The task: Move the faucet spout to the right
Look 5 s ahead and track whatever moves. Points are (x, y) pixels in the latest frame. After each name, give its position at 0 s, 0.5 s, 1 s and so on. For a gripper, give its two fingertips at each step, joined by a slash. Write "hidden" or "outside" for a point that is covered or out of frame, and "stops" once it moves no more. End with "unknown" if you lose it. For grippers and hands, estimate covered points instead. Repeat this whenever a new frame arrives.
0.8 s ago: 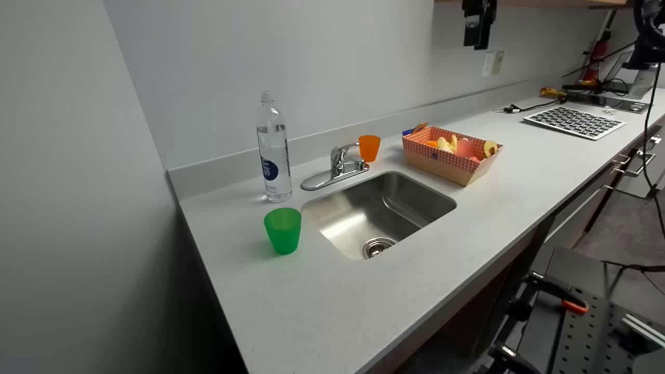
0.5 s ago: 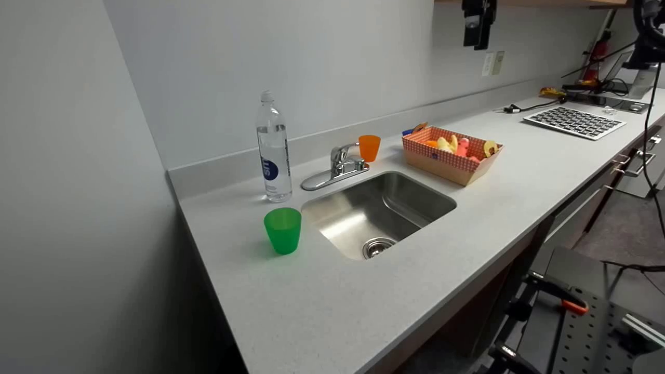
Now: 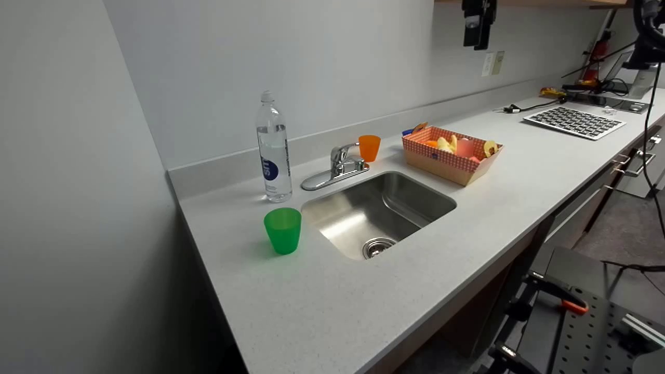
gripper: (482, 49)/(472, 47) (482, 49)/(472, 47) (481, 49)/(472, 47) (473, 57)/(463, 57) (437, 86)/(425, 91) (402, 116)/(390, 125) (393, 121)/(380, 131) (393, 122)/(380, 132) (374, 138)/(360, 149) (345, 155)/(329, 168) (337, 161)/(315, 174)

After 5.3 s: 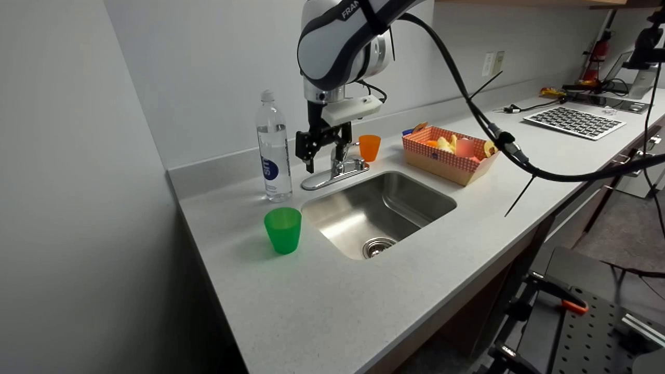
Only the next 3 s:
chrome faucet spout: (352, 165) (352, 165) (352, 165) (353, 165) (357, 162) (365, 158) (370, 154)
gripper: (338, 160)/(312, 172) (343, 161)/(312, 168) (339, 166)/(326, 170) (341, 165)/(341, 165) (356, 160)/(356, 160) (375, 158)/(375, 158) (389, 153)/(389, 153)

